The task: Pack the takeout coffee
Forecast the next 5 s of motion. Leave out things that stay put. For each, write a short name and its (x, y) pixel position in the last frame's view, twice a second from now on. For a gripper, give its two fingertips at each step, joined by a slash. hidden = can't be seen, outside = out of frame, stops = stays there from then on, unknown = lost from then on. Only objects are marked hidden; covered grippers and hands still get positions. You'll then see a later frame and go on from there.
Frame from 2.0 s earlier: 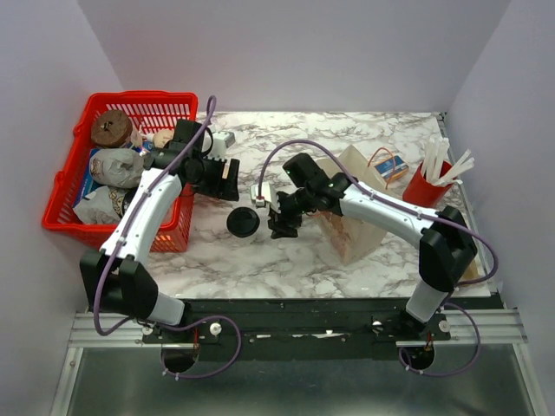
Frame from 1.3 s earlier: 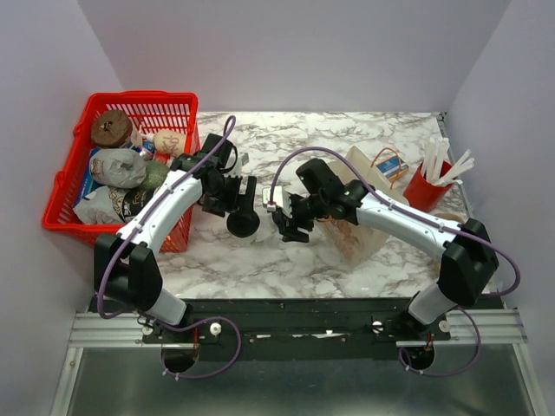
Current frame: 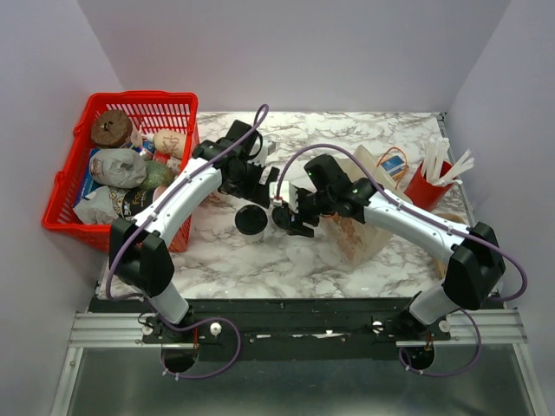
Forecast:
robot's left gripper: (243, 198)/(269, 207) (243, 210)/(267, 224) (242, 207)/(266, 221) (240, 207)/(264, 220) (242, 209)/(265, 221) (242, 211)/(265, 222) (242, 212)/(265, 223) (243, 212)/(265, 223) (245, 207)/(266, 219) (244, 204)/(264, 220) (241, 204)/(263, 220)

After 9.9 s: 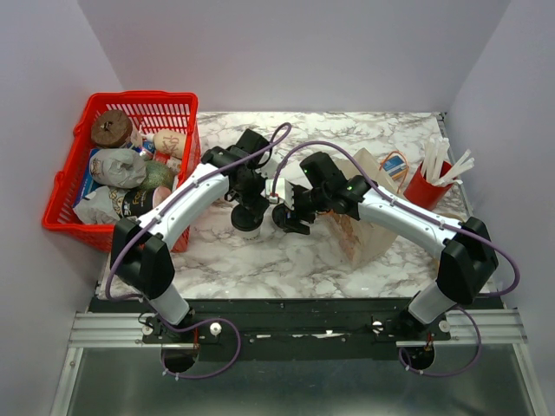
white coffee cup with black lid: (247, 220) (247, 220) (247, 220) (246, 219) (245, 219) (245, 219) (246, 220) (250, 219) (260, 207) (269, 183) (275, 150)
paper bag with orange handles: (363, 209) (363, 209) (363, 209) (363, 209) (363, 209) (363, 210) (362, 212) (359, 215) (359, 215) (358, 210) (357, 197)
brown cardboard cup carrier: hidden hidden hidden hidden hidden hidden hidden (352, 224) (352, 224) (351, 220) (357, 205)
robot's left gripper: (240, 198)/(262, 215) (243, 198)/(262, 217) (241, 202)/(259, 222) (237, 204)/(256, 223) (239, 205)/(257, 223) (239, 206)/(256, 223) (240, 206)/(256, 223) (243, 205)/(258, 221) (250, 191)/(265, 208) (256, 175)/(272, 194) (246, 131)/(267, 155)
robot's right gripper: (284, 231)/(284, 207) (285, 232)/(284, 208) (285, 232)/(284, 208) (285, 232)/(284, 208) (285, 232)/(284, 208) (285, 232)/(284, 208) (283, 192)/(285, 161) (346, 150)/(364, 122) (370, 177)/(393, 154) (382, 200)/(389, 191) (368, 181)/(374, 171)

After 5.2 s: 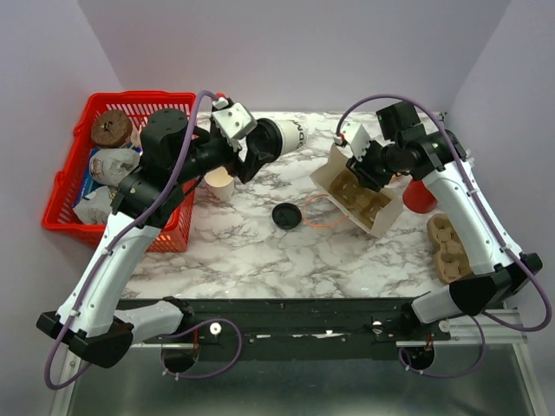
white coffee cup with black lid: (277, 138) (301, 161) (320, 173) (336, 183) (347, 189) (347, 190) (345, 191) hidden hidden hidden hidden
brown cardboard cup carrier: (360, 198) (359, 201) (358, 206) (358, 210) (359, 214) (362, 203) (363, 195) (361, 196) (360, 197) stops
robot's left gripper: (254, 127)/(273, 154) (279, 158)/(288, 191) (310, 176)/(307, 209) (326, 170)/(320, 203) (343, 178)/(332, 207) (345, 183)/(331, 209) (347, 183)/(335, 208) (341, 189)/(328, 212) (343, 188)/(331, 212) (346, 190)/(335, 213) (340, 187)/(329, 210)

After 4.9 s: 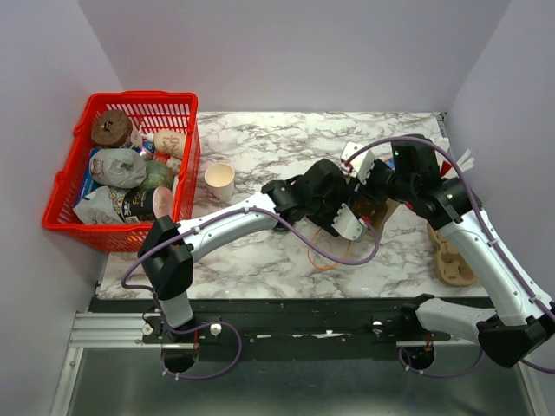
paper bag with orange handles: (359, 200) (357, 201) (352, 211) (353, 214) (354, 218) (358, 219) (361, 219) (362, 218) (361, 218) (360, 217) (357, 213)
brown cardboard cup carrier: (360, 200) (360, 200) (358, 207) (358, 210) (361, 214) (366, 216) stops
robot's left gripper: (343, 188)/(331, 211) (337, 188)/(324, 210) (337, 189)/(325, 210) (342, 192)/(329, 213) (342, 197)/(328, 218) (345, 202)/(331, 223) (351, 198)/(336, 218) (354, 199)/(339, 217) (352, 198)/(335, 222) (350, 198)/(335, 224) (348, 194)/(336, 222)
robot's right gripper: (354, 188)/(359, 176) (350, 187)/(357, 176) (342, 187)/(348, 176) (340, 193)/(344, 182) (348, 198)/(353, 186) (355, 206)/(360, 194) (357, 208)/(361, 197) (350, 206)/(355, 195) (350, 203)/(356, 193) (351, 201)/(357, 191) (350, 193)/(355, 183)

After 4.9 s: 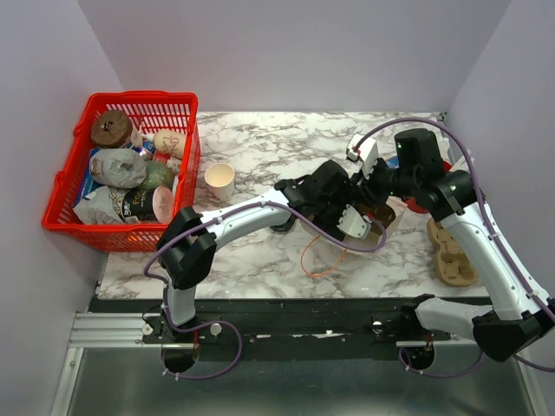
paper bag with orange handles: (358, 214) (352, 211) (350, 208) (350, 207) (350, 205) (352, 200) (356, 192) (362, 185) (364, 177) stops
robot's left gripper: (348, 195)/(335, 222) (345, 194)/(336, 222) (345, 196)/(338, 225) (348, 194)/(340, 223) (354, 200)/(344, 228) (369, 193)/(358, 223) (381, 176)/(373, 210) (370, 135)/(372, 176) (324, 121)/(336, 160) (319, 136)/(331, 171) (305, 145)/(319, 180)
robot's right gripper: (350, 195)/(356, 185) (347, 190)/(353, 180) (343, 186)/(349, 176) (342, 181)/(348, 173) (341, 178)/(348, 170) (339, 168)/(345, 162) (345, 161)/(352, 155) (356, 154)/(363, 148) (373, 128)/(395, 114) (421, 145)/(440, 140) (428, 162)/(444, 157)

